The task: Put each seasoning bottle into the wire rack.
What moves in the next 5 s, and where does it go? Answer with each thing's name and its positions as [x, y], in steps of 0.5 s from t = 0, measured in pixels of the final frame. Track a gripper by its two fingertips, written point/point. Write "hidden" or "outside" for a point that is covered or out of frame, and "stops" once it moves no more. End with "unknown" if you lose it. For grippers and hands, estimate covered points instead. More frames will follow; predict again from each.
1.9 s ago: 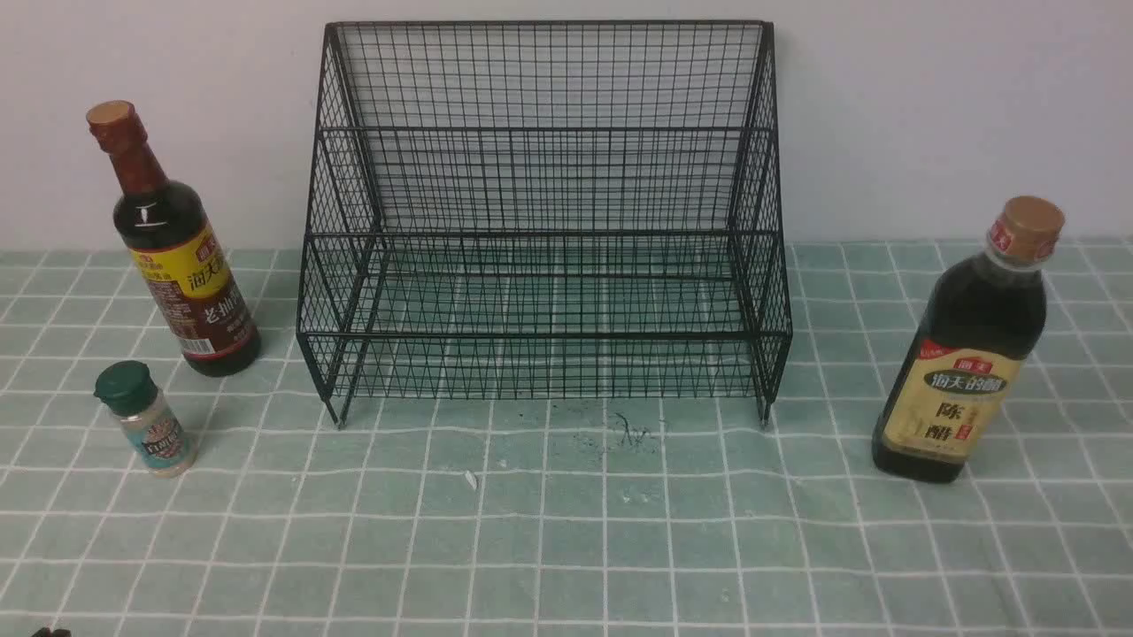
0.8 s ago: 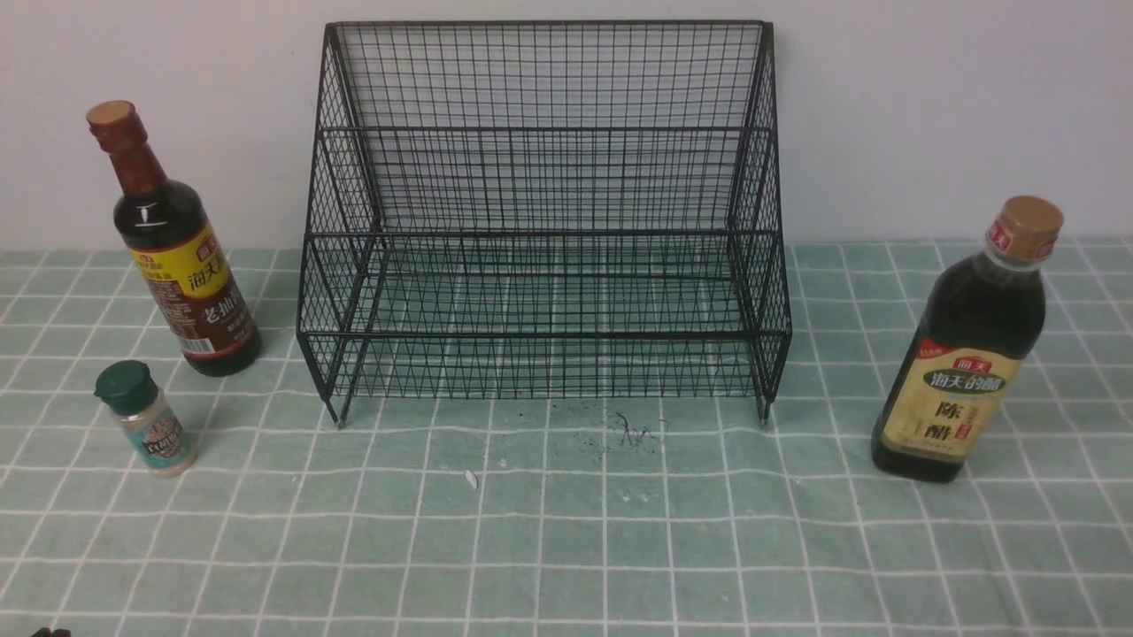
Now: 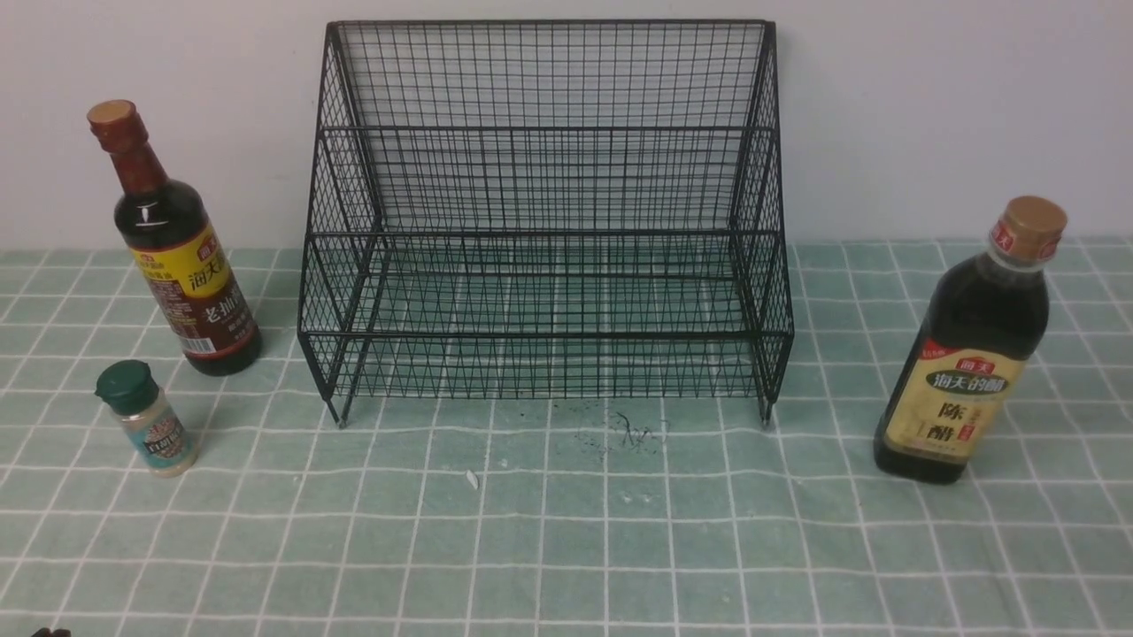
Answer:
dark vinegar bottle with beige label: [967, 347] [967, 347] [967, 347] [967, 347] [1045, 156] [914, 168] [783, 180] [706, 188] stops
robot's right gripper: outside outside [1023, 170]/[1121, 161] [981, 252]/[1035, 250] [1086, 5]/outside outside outside [683, 86]/[730, 77] outside outside outside

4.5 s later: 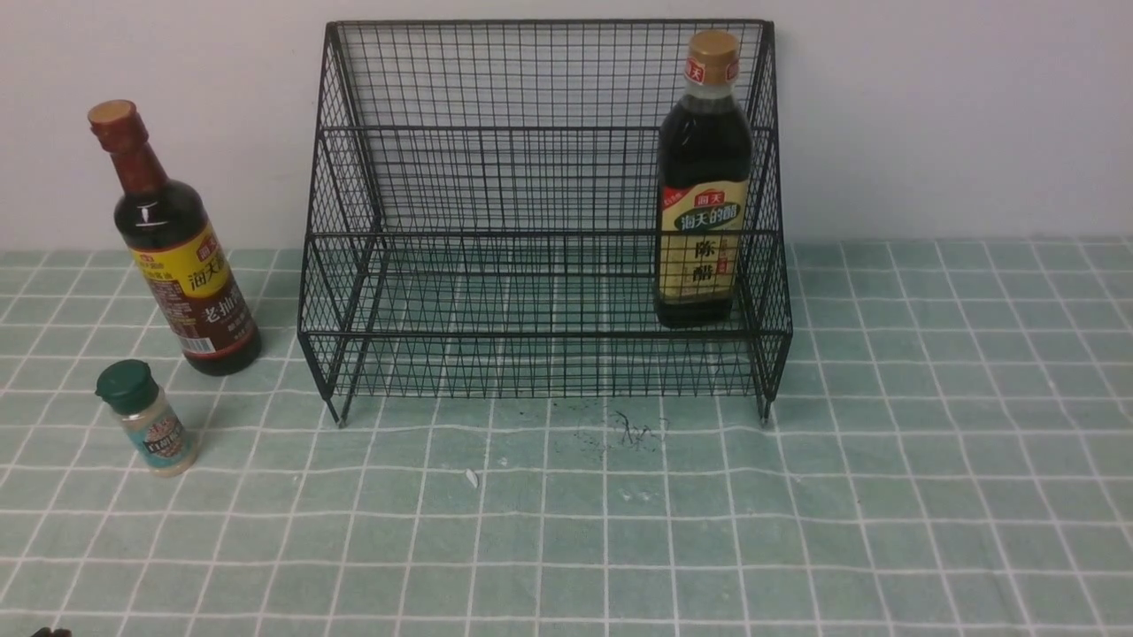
robot's left gripper: outside outside outside outside outside outside outside outside outside [162, 520]/[162, 520] [79, 391]/[88, 391]

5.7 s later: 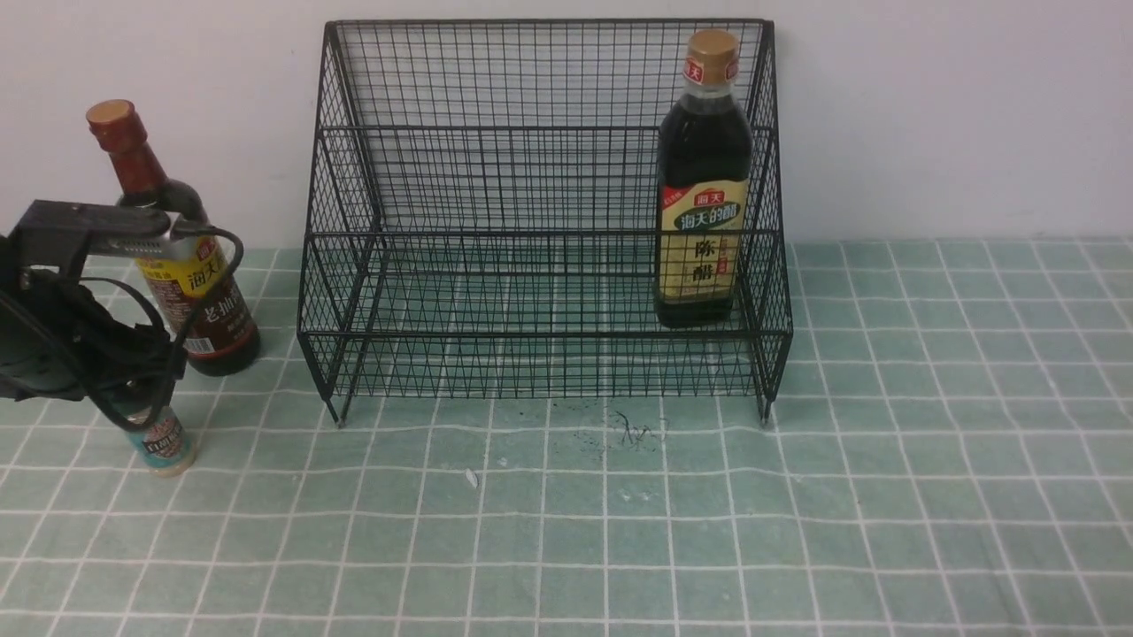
small shaker with green cap: [145, 419] [128, 389] [229, 339] [392, 287] [413, 291] [412, 304] [411, 317] stops
soy sauce bottle with red neck: [179, 251] [179, 251] [179, 251] [179, 251] [179, 251] [179, 251] [179, 251] [179, 251] [179, 251] [173, 254] [124, 130]
robot's left gripper: [89, 386]/[162, 392] [85, 396]/[132, 399] [238, 237]/[284, 252] [389, 234]/[423, 254] [401, 295]/[431, 314] [367, 223]/[417, 256] [113, 97]/[115, 97] [2, 47]/[40, 48] [58, 97]/[152, 101] [119, 146]/[159, 147] outside

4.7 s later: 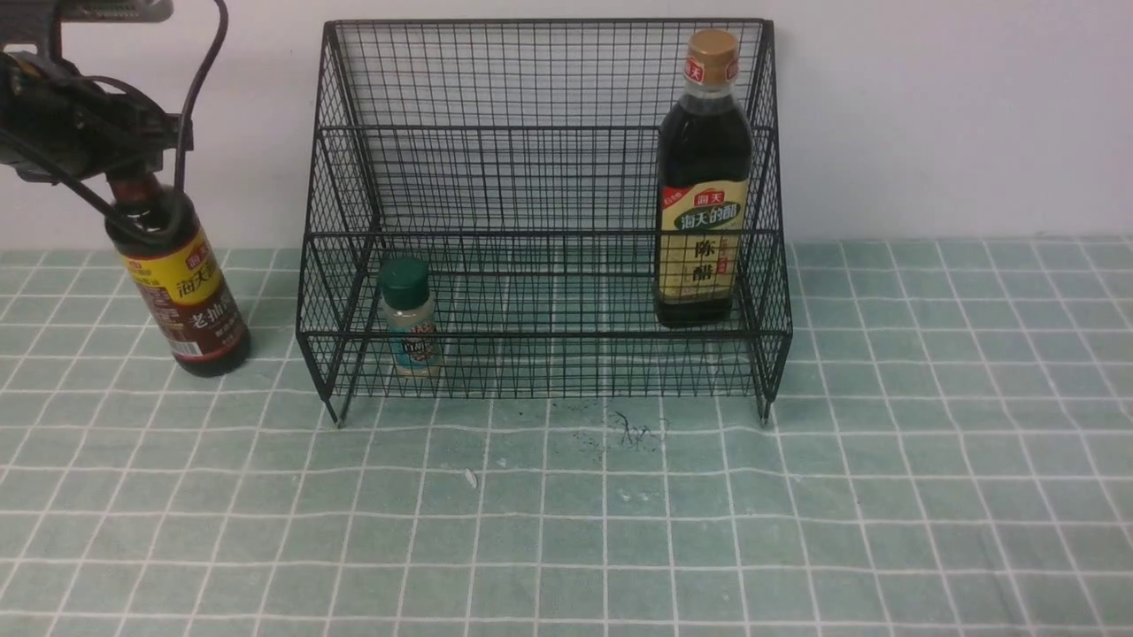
soy sauce bottle with red neck: [170, 255] [101, 67] [243, 61] [352, 91] [386, 175] [395, 184] stops
robot's left gripper: [112, 147]/[153, 148] outside outside outside [377, 62]/[412, 67] [364, 40]/[420, 49] outside [31, 113]/[31, 113] outside outside outside

